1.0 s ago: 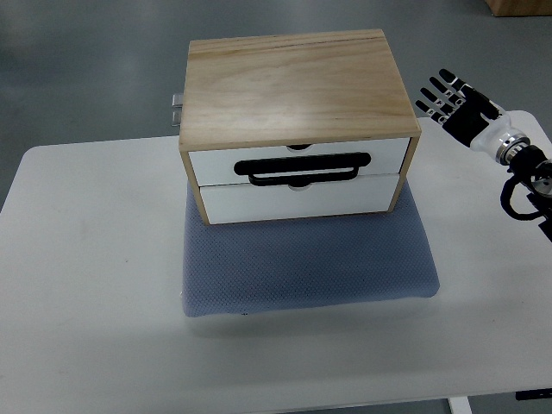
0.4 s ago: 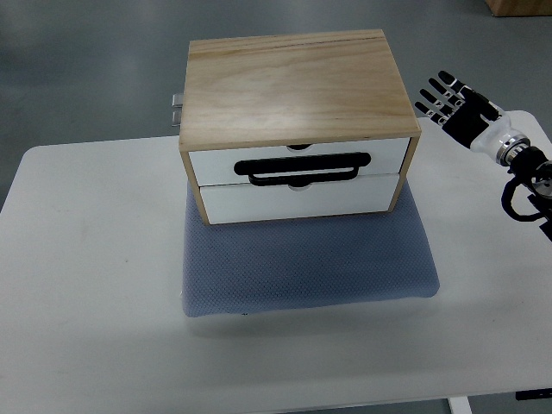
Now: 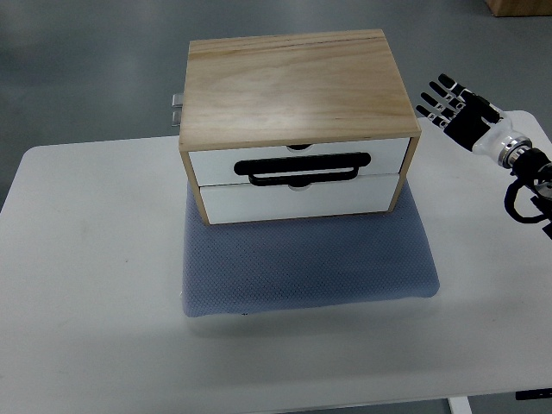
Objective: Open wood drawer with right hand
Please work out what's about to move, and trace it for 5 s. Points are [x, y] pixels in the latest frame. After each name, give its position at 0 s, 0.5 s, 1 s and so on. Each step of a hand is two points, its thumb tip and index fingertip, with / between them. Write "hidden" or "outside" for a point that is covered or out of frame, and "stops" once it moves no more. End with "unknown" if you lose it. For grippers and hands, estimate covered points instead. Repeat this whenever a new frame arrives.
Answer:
black and white robot hand: [496, 120]/[442, 77] [499, 128]/[444, 85] [527, 121]/[469, 76] [516, 114]/[470, 59] [505, 108]/[471, 41] [439, 133]/[393, 54] [348, 207]/[282, 134] [344, 214]/[283, 145] [344, 217]/[287, 151] [343, 221]/[289, 157] [343, 226]/[291, 163]

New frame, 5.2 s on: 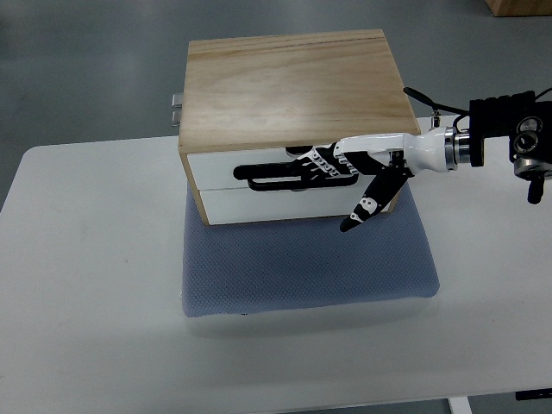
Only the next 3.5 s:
white-fronted wooden drawer with black handle: [298, 166] [302, 177] [304, 189] [306, 196] stops
black and white robot hand: [342, 229]/[292, 165] [352, 247]/[294, 184] [370, 273]/[303, 210] [379, 288]/[304, 222] [406, 223]/[331, 143] [441, 181]/[370, 109] [477, 148]/[410, 92] [513, 115]/[450, 74]

